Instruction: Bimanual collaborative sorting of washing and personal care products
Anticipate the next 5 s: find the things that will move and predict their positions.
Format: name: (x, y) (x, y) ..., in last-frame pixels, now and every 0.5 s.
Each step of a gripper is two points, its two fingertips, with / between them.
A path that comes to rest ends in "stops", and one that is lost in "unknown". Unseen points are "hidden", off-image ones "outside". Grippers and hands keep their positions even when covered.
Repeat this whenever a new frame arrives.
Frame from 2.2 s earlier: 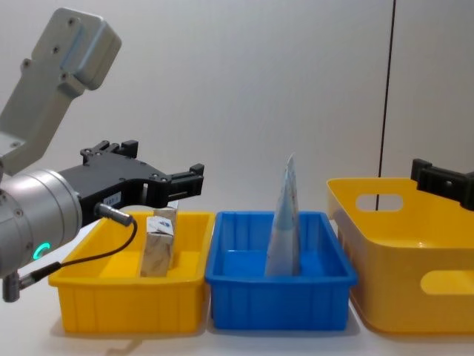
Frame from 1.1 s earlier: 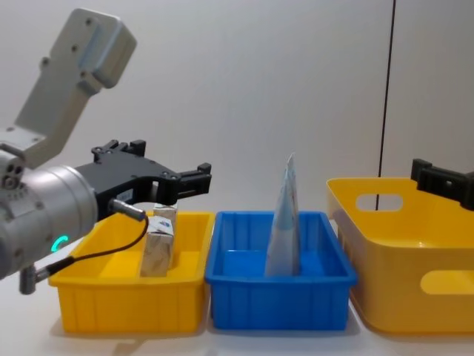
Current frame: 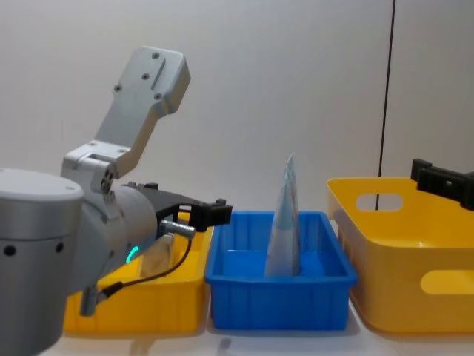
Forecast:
white leaf-patterned tissue pack: (156, 254) (156, 254) (156, 254) (156, 254) (156, 254) (156, 253) (156, 253) (154, 251) (142, 248) (146, 208) (149, 168)
left gripper: (152, 191)/(221, 210) (151, 208)/(221, 223) (139, 215)/(206, 228) (132, 224)/(194, 235) (129, 227)/(188, 238) (134, 232)/(184, 241) (142, 237)/(181, 245) (146, 240)/(176, 247) (135, 234)/(163, 242) (139, 190)/(164, 201) (143, 146)/(164, 160)

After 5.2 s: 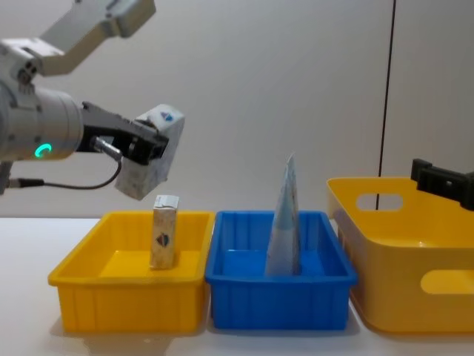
white leaf-patterned tissue pack: (150, 152) (186, 125) (213, 106) (237, 91) (256, 91) (262, 127) (260, 160) (251, 174) (249, 177) stops
left gripper: (144, 129)/(164, 143) (175, 101)/(195, 116) (199, 81)/(216, 96) (218, 64)/(233, 79) (229, 59)/(242, 77) (230, 88)/(242, 110) (227, 116)/(238, 142) (221, 130)/(230, 156) (220, 132)/(228, 159) stops
right gripper: (417, 170)/(473, 157) (417, 170)/(473, 157) (417, 170)/(473, 157) (417, 170)/(473, 157) (417, 170)/(473, 157) (417, 170)/(473, 157) (416, 170)/(473, 157) (410, 163)/(470, 151) (391, 144)/(450, 133) (375, 135)/(421, 118) (378, 151)/(402, 124)

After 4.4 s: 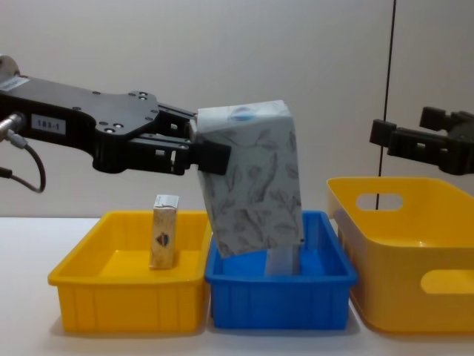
white leaf-patterned tissue pack: (249, 178) (249, 178) (249, 178) (249, 178) (249, 178) (249, 178) (249, 178) (249, 178) (250, 179) (252, 175) (277, 150)
left gripper: (219, 133)/(227, 159) (219, 133)/(227, 159) (219, 133)/(227, 159) (219, 133)/(227, 159) (219, 133)/(227, 159) (219, 133)/(227, 159) (219, 133)/(227, 159) (220, 133)/(228, 159) (220, 133)/(228, 159) (225, 131)/(228, 166) (229, 130)/(224, 172)
right gripper: (374, 132)/(424, 117) (377, 148)/(406, 123) (384, 168)/(390, 133) (384, 188)/(376, 147) (347, 187)/(345, 146) (308, 200)/(309, 154) (268, 207)/(276, 154) (247, 204)/(259, 156) (241, 198)/(253, 165) (241, 193)/(255, 162) (266, 166)/(280, 140)

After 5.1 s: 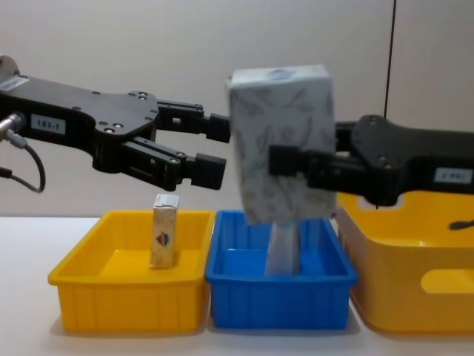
white leaf-patterned tissue pack: (283, 144) (343, 117) (389, 101) (415, 99) (438, 105) (458, 113) (466, 122) (463, 126) (444, 127) (436, 131) (425, 139)
right gripper: (272, 160)/(286, 134) (329, 132)/(345, 112) (371, 111)/(392, 97) (395, 108)/(420, 97) (419, 113)/(446, 104) (442, 119)/(469, 113) (451, 125)/(473, 120) (448, 126)/(473, 124) (431, 127)/(459, 125) (422, 135)/(450, 133) (410, 143)/(438, 141)

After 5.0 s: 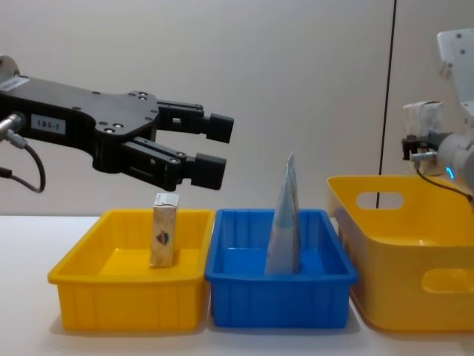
white leaf-patterned tissue pack: (425, 139) (422, 167) (419, 195) (418, 221) (421, 245) stops
right gripper: (410, 143)/(438, 141) (401, 152)/(438, 147) (392, 161)/(438, 152) (382, 163)/(436, 154) (374, 156)/(430, 149) (372, 135)/(427, 133) (392, 109)/(449, 106) (402, 110)/(465, 104) (400, 124)/(467, 115) (377, 164)/(446, 150) (346, 198)/(416, 180)

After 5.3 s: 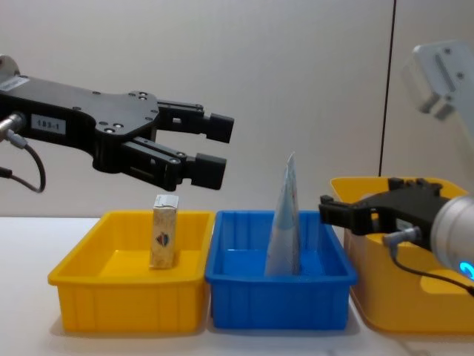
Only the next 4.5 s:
white and blue stand-up pouch: (283, 233) (283, 233) (283, 233) (283, 233) (283, 233) (283, 233) (289, 234) (299, 233) (295, 227) (284, 221)
right gripper: (325, 206)/(394, 188) (300, 200)/(365, 181) (279, 202)/(341, 180) (258, 208)/(317, 185) (254, 210)/(313, 187) (262, 209)/(320, 191) (278, 210)/(317, 199) (286, 210)/(302, 204) (275, 204)/(289, 197) (267, 197)/(281, 190)

